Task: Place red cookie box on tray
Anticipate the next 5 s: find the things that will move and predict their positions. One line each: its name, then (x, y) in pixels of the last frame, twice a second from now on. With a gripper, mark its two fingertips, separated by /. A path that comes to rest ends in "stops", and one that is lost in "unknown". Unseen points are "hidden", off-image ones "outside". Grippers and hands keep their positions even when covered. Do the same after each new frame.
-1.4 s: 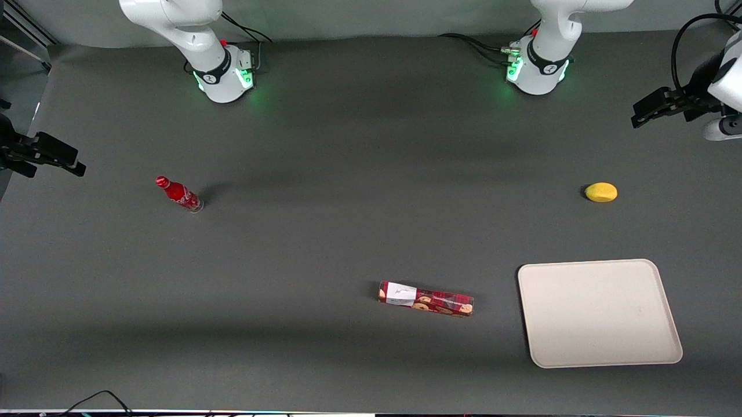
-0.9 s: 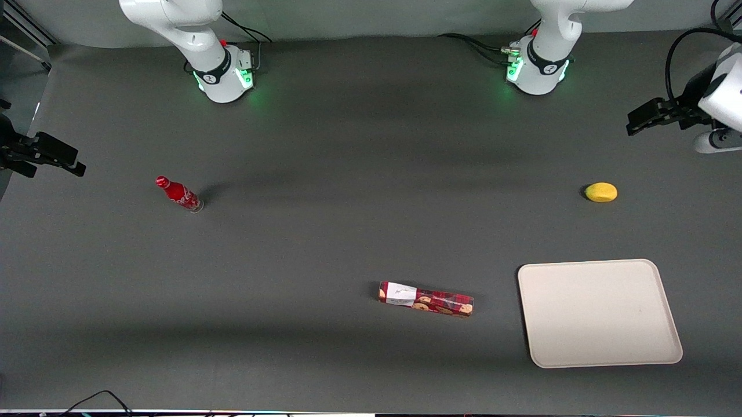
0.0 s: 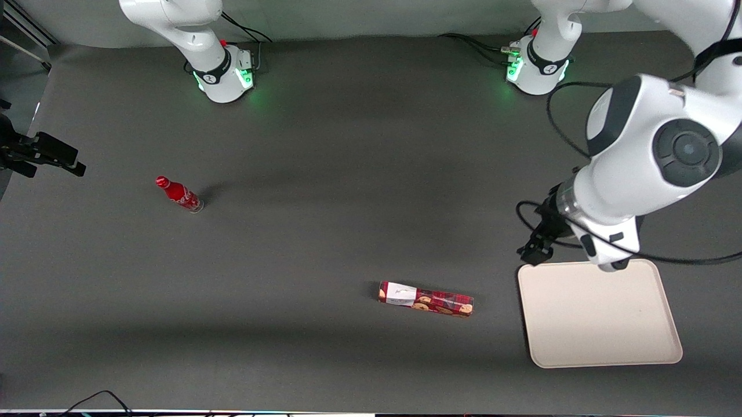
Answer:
red cookie box: (425, 299) (425, 299) (425, 298) (425, 297) (427, 296) (450, 297) (521, 254) (633, 212) (697, 230) (675, 275) (667, 286)
gripper: (520, 254)/(537, 216) (459, 294)/(467, 258) (439, 301)/(445, 269) (428, 303)/(434, 275) (430, 296)/(431, 288) (454, 295)/(454, 293) (525, 258)/(525, 257) (637, 212)/(639, 211) (703, 229)/(704, 229) (680, 277)/(681, 277) (663, 297)/(665, 297)

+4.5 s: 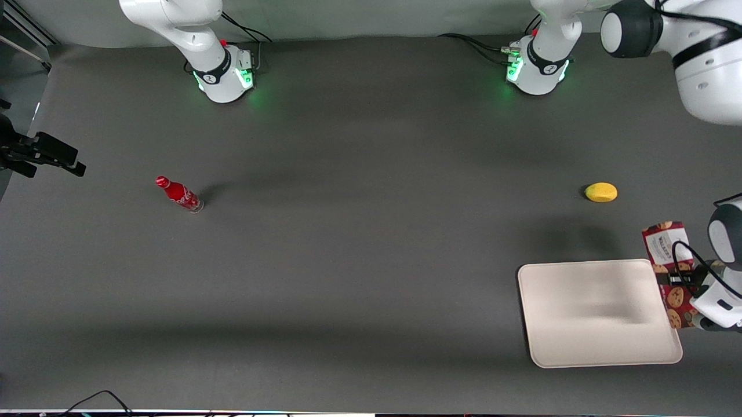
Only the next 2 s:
red cookie box: (675, 275) (667, 286) (661, 294) stops
gripper: (680, 276)/(681, 276) (664, 296)/(665, 296) (660, 288)/(690, 287) (697, 247)/outside (659, 148)/(715, 146)

